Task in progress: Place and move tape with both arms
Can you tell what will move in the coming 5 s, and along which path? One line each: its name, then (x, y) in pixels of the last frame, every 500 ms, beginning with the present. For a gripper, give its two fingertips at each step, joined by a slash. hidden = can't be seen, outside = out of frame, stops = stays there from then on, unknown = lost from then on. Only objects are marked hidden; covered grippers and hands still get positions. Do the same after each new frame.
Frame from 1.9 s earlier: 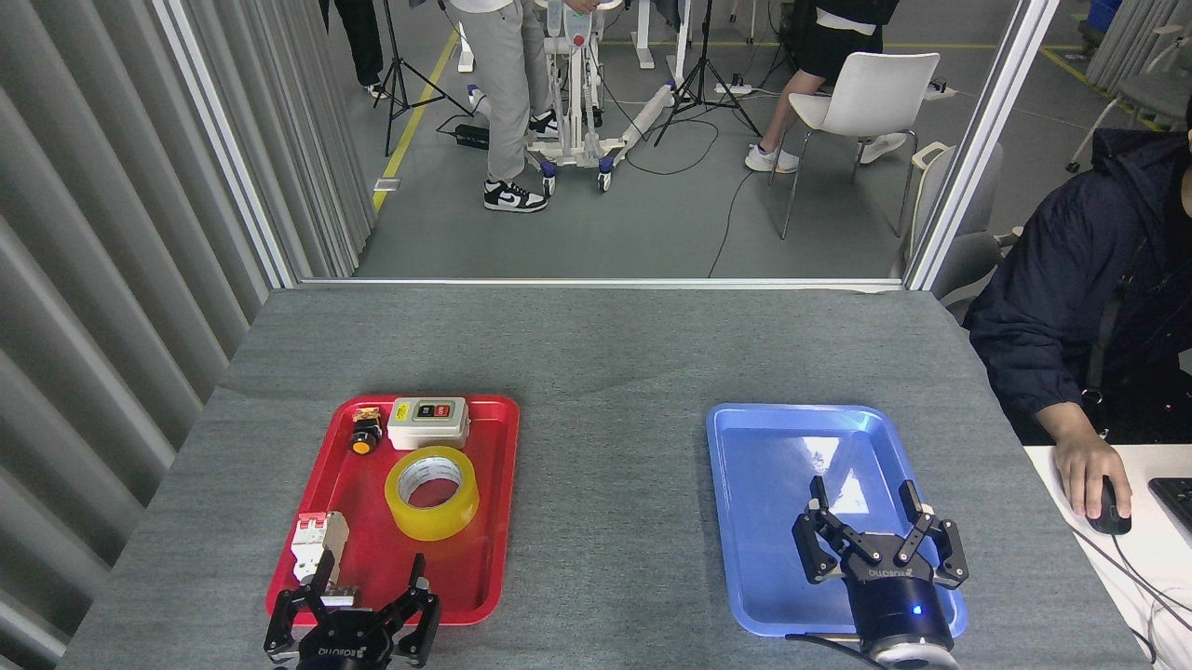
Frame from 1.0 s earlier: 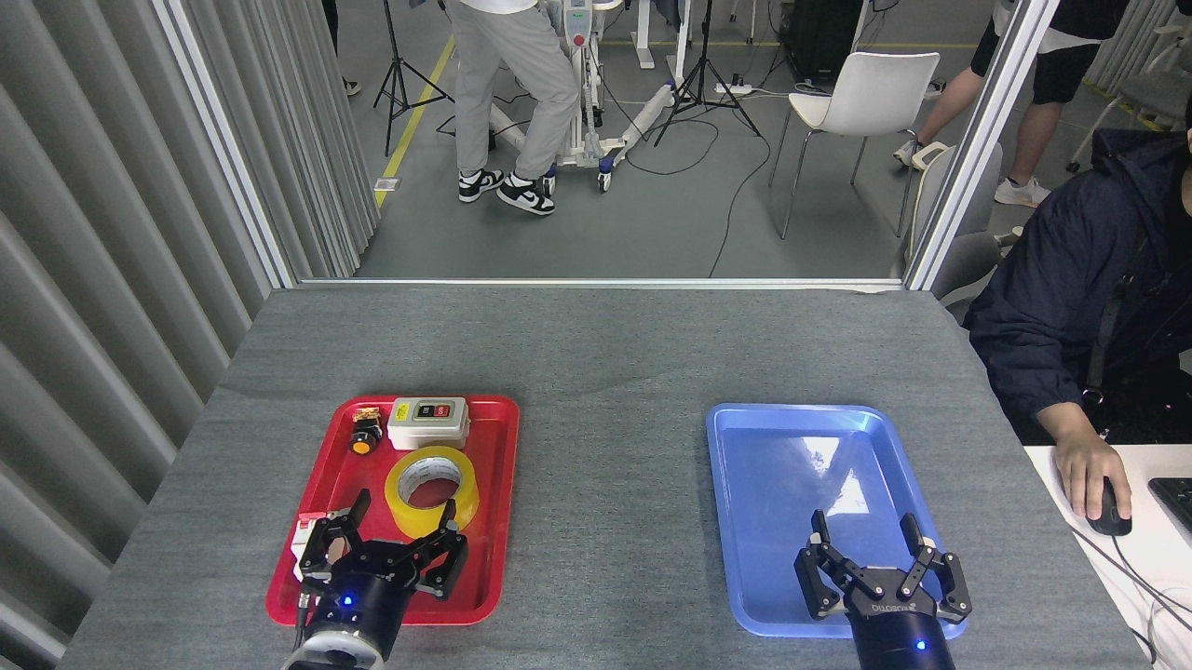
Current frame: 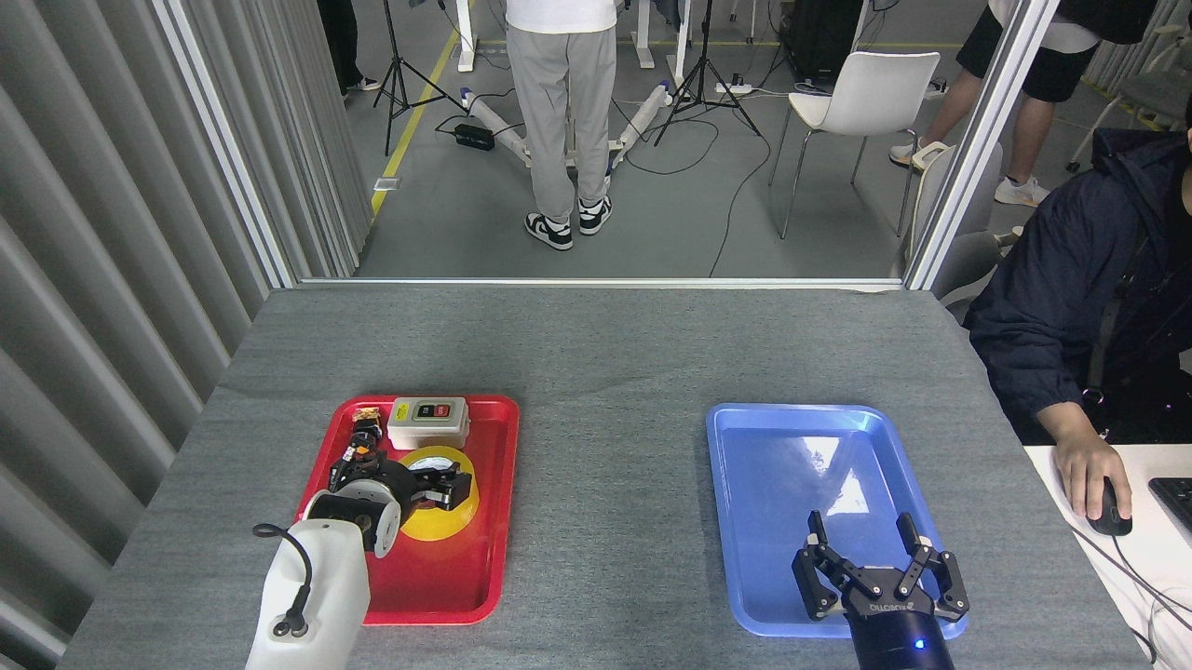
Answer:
robot's left gripper: (386, 455)/(453, 465) (372, 430)/(439, 438) (359, 454)/(426, 459) (354, 463)/(422, 468) (365, 484)/(432, 484) (382, 481)/(441, 483) (377, 471)/(428, 473) (377, 484)/(420, 487) (385, 480)/(418, 483) (391, 478)/(414, 480) (395, 477)/(409, 479)

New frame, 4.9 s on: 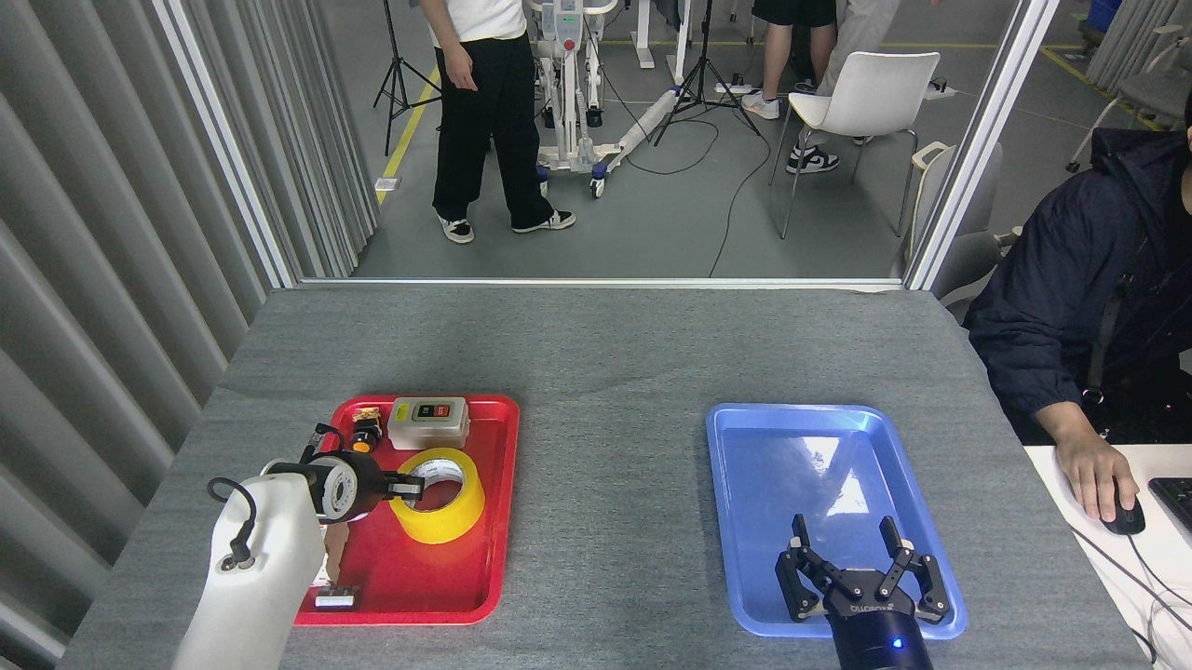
yellow tape roll: (438, 495) (418, 467) (433, 457) (489, 520) (546, 520) (600, 562) (639, 603) stops
robot's left gripper: (395, 478)/(410, 479) (384, 465)/(385, 465) (394, 441)/(394, 441) (461, 523)/(461, 523) (532, 498)/(532, 498) (565, 545)/(565, 545) (610, 583)/(610, 583) stops
robot's right gripper: (883, 518)/(801, 517) (878, 512)/(797, 512) (883, 515)/(801, 515) (892, 508)/(807, 514) (882, 531)/(800, 564) (864, 492)/(790, 547) (788, 500)/(741, 582) (764, 522)/(719, 612) (714, 522)/(670, 597) (684, 518)/(650, 576) (669, 528)/(649, 564)

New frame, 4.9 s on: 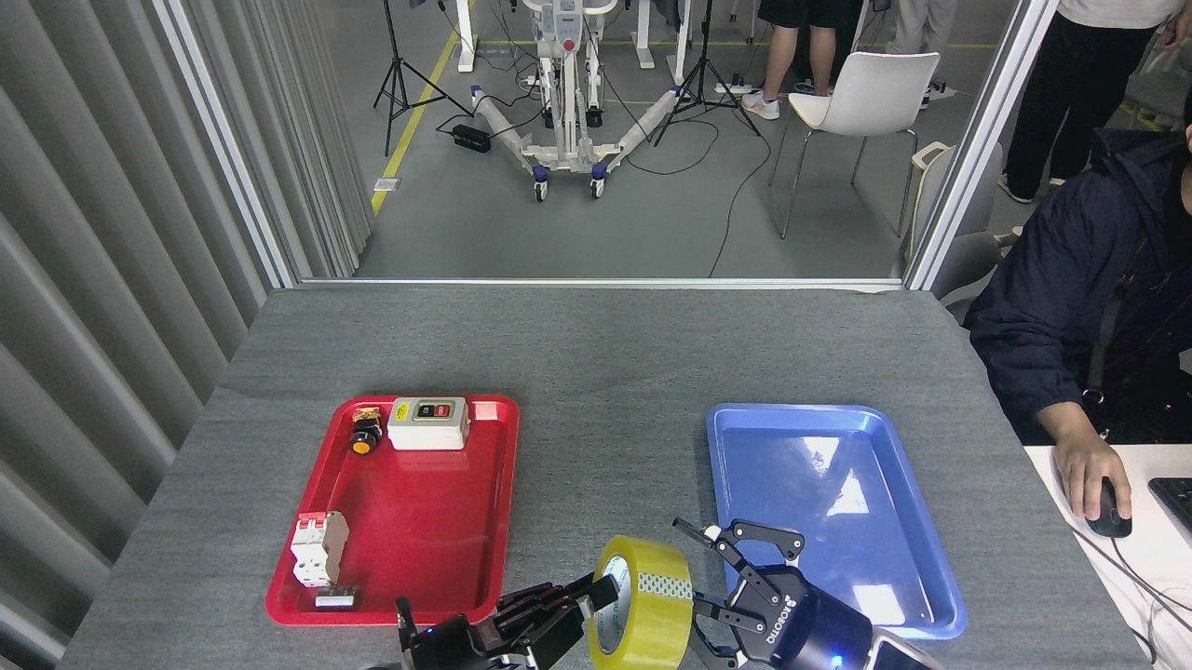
yellow tape roll: (641, 605) (639, 603) (638, 603) (644, 602) (681, 563) (764, 488) (851, 491) (900, 520) (889, 493) (862, 484) (839, 479)
robot's left gripper: (608, 582)/(608, 582) (601, 578)/(609, 585) (575, 570)/(603, 594) (546, 565)/(578, 578) (443, 503)/(485, 497) (431, 491)/(506, 501) (435, 485)/(510, 494) (407, 482)/(481, 484) (402, 487)/(478, 491) stops
robot's right gripper: (672, 525)/(649, 565) (657, 544)/(650, 557) (656, 545)/(651, 555) (656, 550)/(655, 551) (688, 536)/(687, 538) (810, 441)/(802, 446) (894, 482)/(886, 483) (948, 532)/(936, 530) (937, 503)/(925, 500) (901, 489)/(887, 485) (886, 499)/(864, 494)

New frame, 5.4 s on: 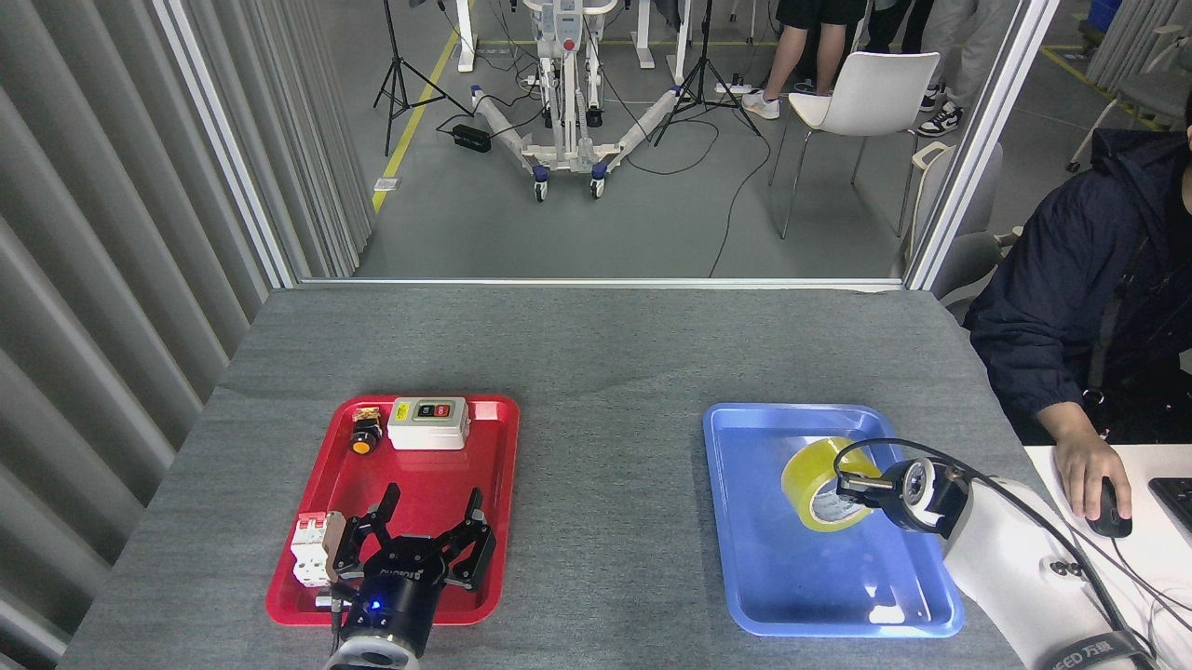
yellow tape roll: (832, 484) (825, 478) (792, 458) stops
robot's left gripper: (397, 481)/(473, 485) (397, 482)/(473, 486) (397, 483)/(472, 486) (395, 483)/(471, 486) (394, 484)/(470, 487) (389, 485)/(465, 487) (387, 487)/(463, 488) (381, 491)/(457, 491) (368, 502)/(444, 500) (366, 501)/(443, 499) unknown
robot's right gripper: (882, 502)/(851, 495) (876, 490)/(846, 483) (860, 471)/(840, 466) (880, 458)/(822, 446) (940, 413)/(868, 408) (974, 501)/(889, 498) (954, 526)/(869, 522) stops

